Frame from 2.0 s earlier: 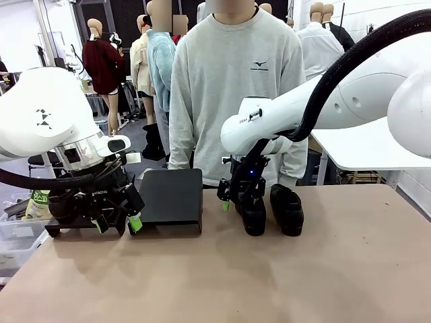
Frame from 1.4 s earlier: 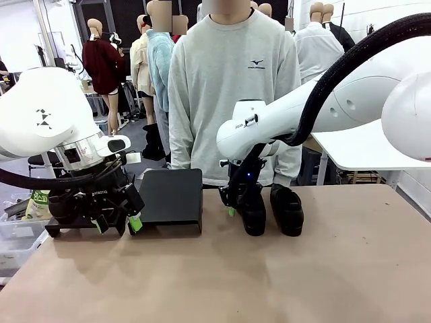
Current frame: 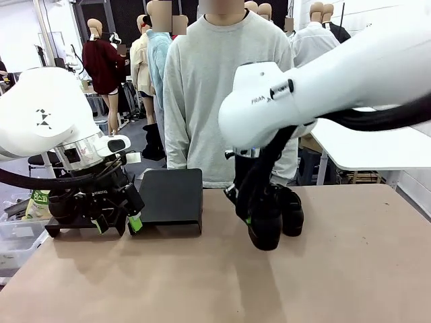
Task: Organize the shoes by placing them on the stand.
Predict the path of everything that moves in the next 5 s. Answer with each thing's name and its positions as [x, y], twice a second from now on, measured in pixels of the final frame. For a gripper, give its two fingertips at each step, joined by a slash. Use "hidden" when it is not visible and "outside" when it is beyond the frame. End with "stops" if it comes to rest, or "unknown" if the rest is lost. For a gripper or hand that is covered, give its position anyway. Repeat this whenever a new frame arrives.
black leather shoe: [263, 218] [257, 231] [249, 246] [236, 258] [230, 261] stops
robot's left gripper: [137, 229]/[107, 230] [137, 229]/[107, 231] [137, 229]/[107, 231] [137, 229]/[107, 231] [137, 229]/[107, 231] [137, 229]/[107, 231] [137, 229]/[107, 231] [137, 229]/[107, 231] [137, 229]/[107, 231] [152, 230]/[122, 233] [197, 241]/[167, 243]
robot's right gripper: [250, 219]/[249, 220] [250, 220]/[248, 220] [232, 250]/[230, 250] [220, 265]/[219, 266] [219, 268]/[211, 269] [226, 256]/[200, 258] [230, 252]/[195, 253] [230, 246]/[194, 248] [264, 215]/[226, 215] [317, 232]/[280, 232] [324, 235]/[287, 234]

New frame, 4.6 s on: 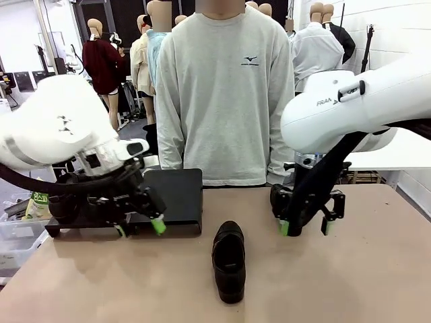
black leather shoe: [229, 262] [229, 262] [229, 262] [229, 262] [229, 262] [229, 262] [230, 263] [232, 255] [207, 228] [164, 192] [131, 164]
robot's left gripper: [163, 232]/[133, 235] [202, 242]/[171, 244] [217, 245]/[186, 245] [224, 247]/[191, 249] [224, 265]/[191, 264] [224, 266]/[201, 265] [218, 269]/[212, 269] [217, 268]/[216, 268] [200, 211]/[199, 211] [128, 175]/[127, 175] [116, 175]/[115, 175]

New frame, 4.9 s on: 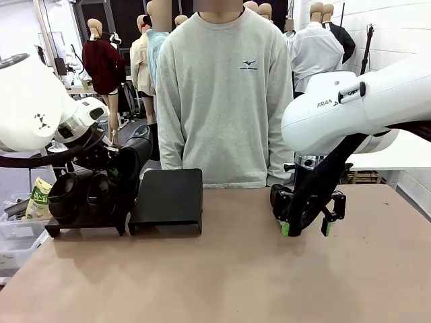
black leather shoe: [130, 163] [135, 167] [139, 172] [144, 176] [149, 181] [151, 185] [150, 189] stops
robot's left gripper: [114, 175]/[113, 175] [117, 177]/[115, 178] [127, 181]/[126, 181] [130, 188]/[129, 188] [136, 191]/[135, 191] [138, 195]/[137, 195] [144, 193]/[133, 196] [147, 183]/[124, 188] stops

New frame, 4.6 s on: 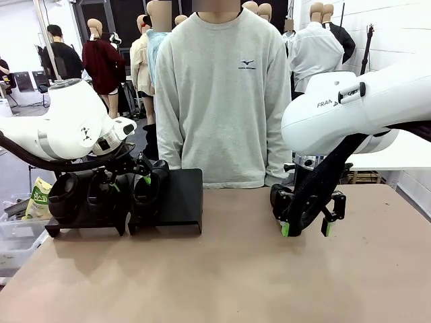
black leather shoe: [288, 209] [288, 209] [288, 209] [288, 209] [288, 209] [288, 209] [288, 209] [288, 209] [283, 212] [279, 216] [274, 219]
robot's left gripper: [148, 183]/[122, 188] [150, 180]/[123, 186] [156, 173]/[127, 181] [147, 208]/[111, 213] stops
robot's right gripper: [323, 235]/[286, 234] [323, 235]/[286, 235] [327, 229]/[290, 227] [315, 208]/[283, 204] [296, 194]/[267, 194] [291, 204]/[263, 204] [290, 207]/[263, 208] [285, 210]/[266, 211] [278, 213]/[273, 213] [278, 211]/[276, 211] [263, 217]/[262, 217]

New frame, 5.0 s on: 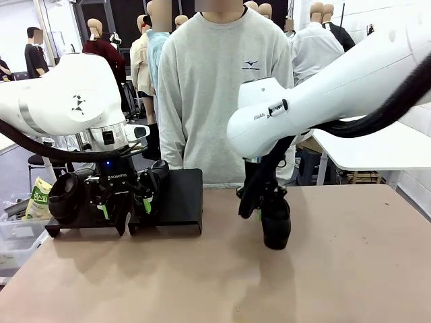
black leather shoe: [274, 219] [267, 231] [260, 243] [254, 254] [249, 260] stops
robot's right gripper: [263, 217]/[262, 217] [263, 227]/[262, 227] [248, 249]/[247, 249] [240, 261]/[239, 261] [236, 268]/[231, 268] [242, 263]/[219, 266] [245, 254]/[209, 258] stops

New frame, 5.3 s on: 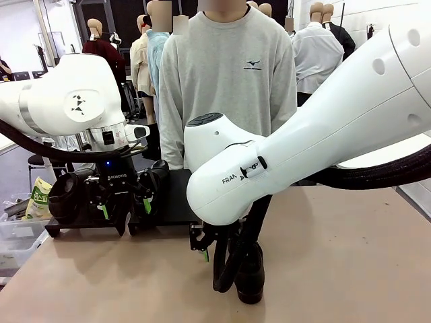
robot's left gripper: [147, 211]/[111, 216] [147, 211]/[111, 216] [148, 211]/[111, 216] [148, 211]/[111, 216] [147, 211]/[111, 216] [147, 211]/[111, 217] [161, 217]/[124, 222] [203, 225]/[169, 236] [227, 226]/[194, 234] [243, 225]/[208, 231] [244, 244]/[209, 249]
robot's right gripper: [243, 254]/[208, 258] [243, 254]/[208, 258] [243, 254]/[208, 258] [243, 254]/[208, 258] [270, 212]/[230, 220] [360, 225]/[314, 226] [383, 220]/[338, 213] stops

